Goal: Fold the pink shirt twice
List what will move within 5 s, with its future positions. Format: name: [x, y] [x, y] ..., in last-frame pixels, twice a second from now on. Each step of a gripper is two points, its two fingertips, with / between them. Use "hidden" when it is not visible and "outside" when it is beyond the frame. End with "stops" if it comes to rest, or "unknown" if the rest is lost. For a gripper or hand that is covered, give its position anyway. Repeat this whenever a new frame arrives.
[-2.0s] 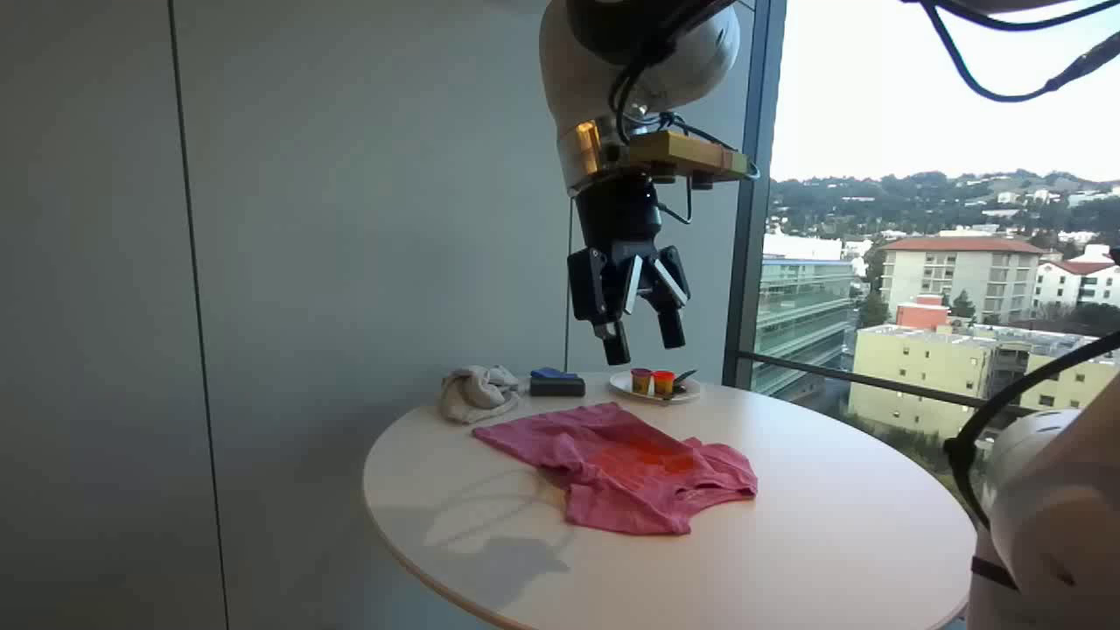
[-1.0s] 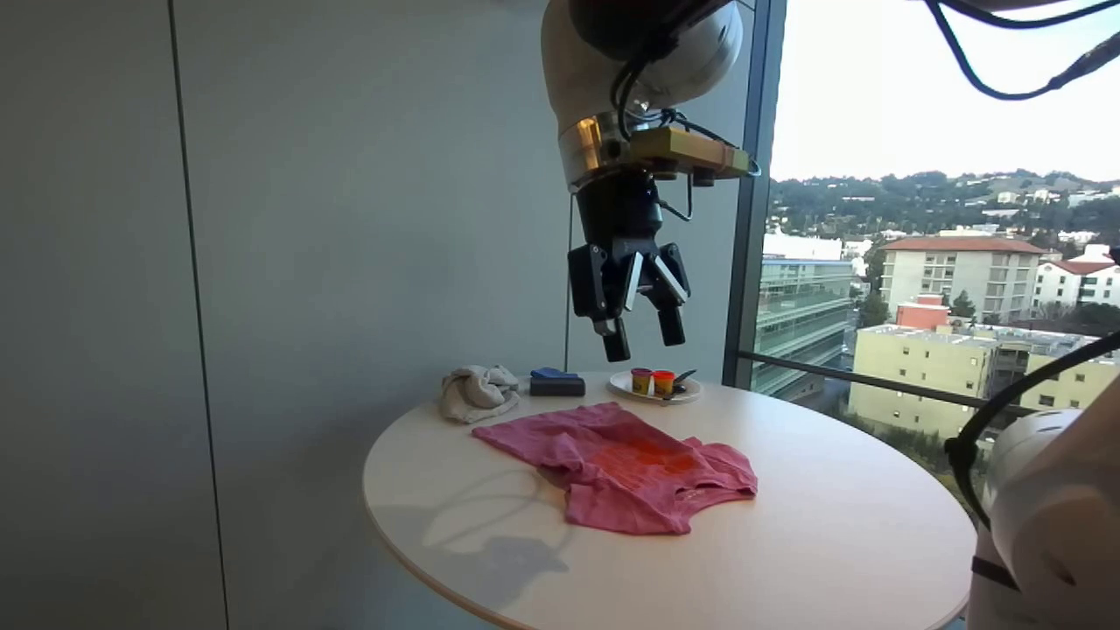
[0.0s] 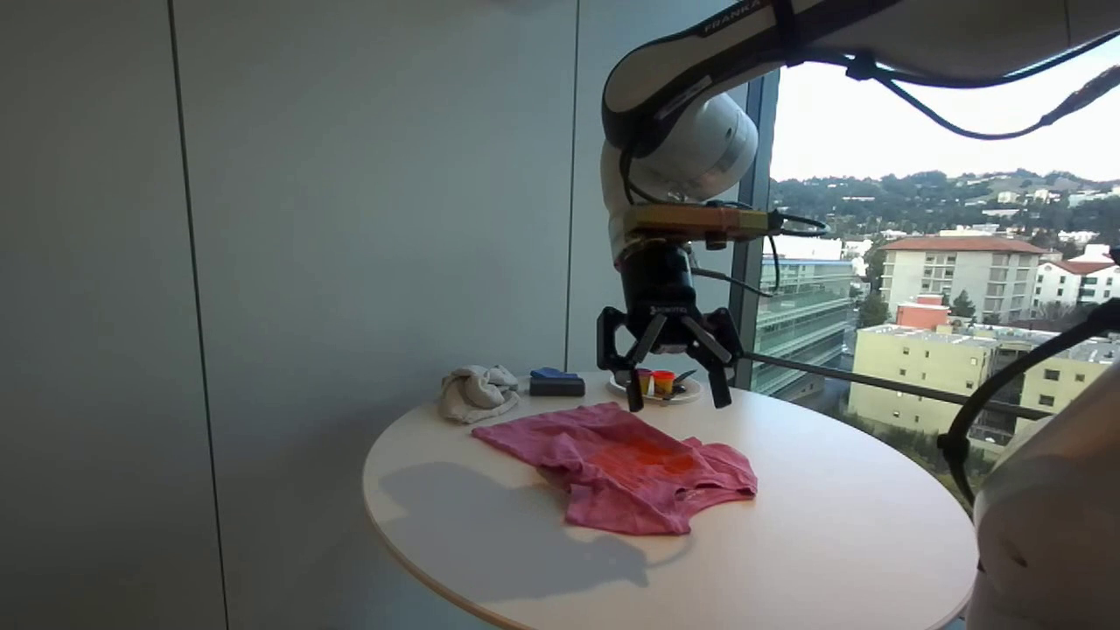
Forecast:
gripper: [722, 406]/[643, 411] [726, 409]/[652, 421] [714, 389]/[653, 405] [727, 422]/[670, 434] [708, 461]/[653, 476] [717, 493]/[659, 511] [687, 509]/[658, 516] [665, 500]/[658, 502] [697, 379]/[690, 382] [653, 352]/[647, 356] [606, 411]/[602, 414]

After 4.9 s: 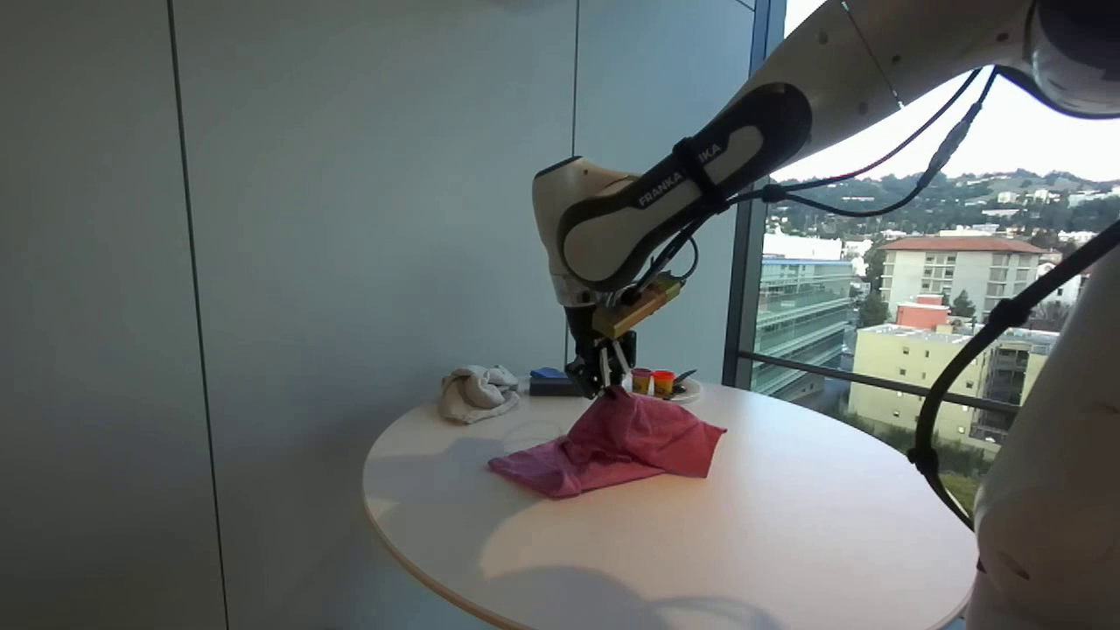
pink shirt: [616, 445] [611, 449] [607, 452] [606, 452] [605, 452] [605, 452] [605, 452] [605, 452] [604, 450] [596, 450] [583, 448]
gripper: [616, 396]/[612, 399] [591, 441]/[587, 446] [620, 400]/[600, 425] [677, 368]/[628, 397] [666, 394]/[617, 417] [596, 409]/[555, 436] [570, 444]/[533, 471] [556, 450]/[521, 477] [553, 459]/[518, 484] [534, 464]/[511, 481] [517, 468]/[514, 470]

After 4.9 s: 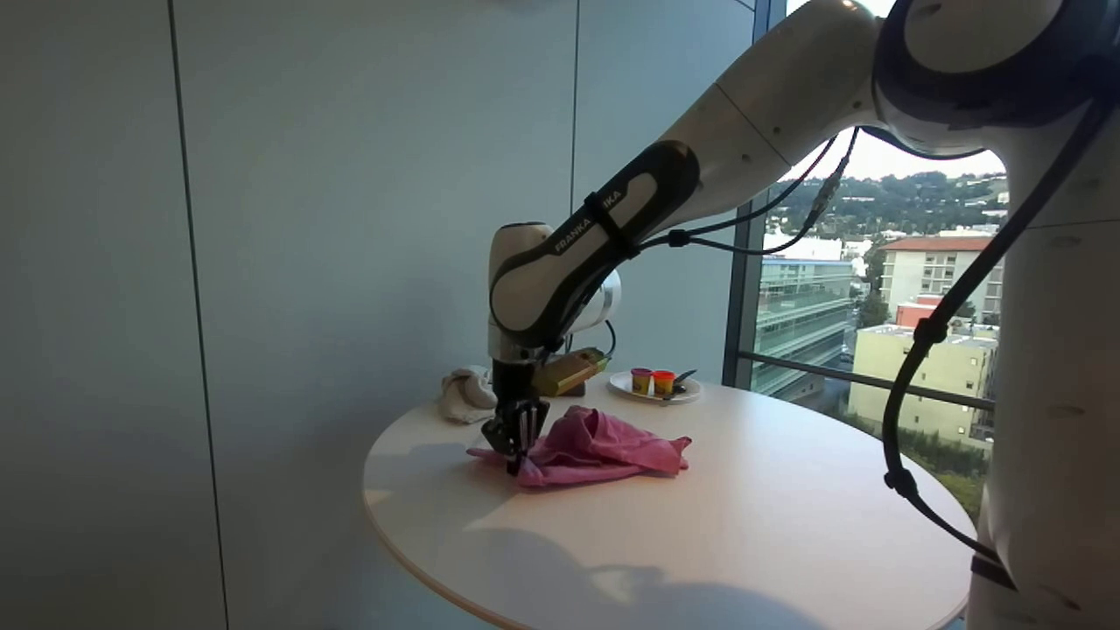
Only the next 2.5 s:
pink shirt: [586, 450] [563, 440] [595, 449] [623, 457] stops
gripper: [519, 468]/[514, 472] [521, 407]/[518, 410] [631, 382]/[628, 384] [627, 422]/[625, 424] [642, 417]/[636, 424] [639, 398]/[617, 423]

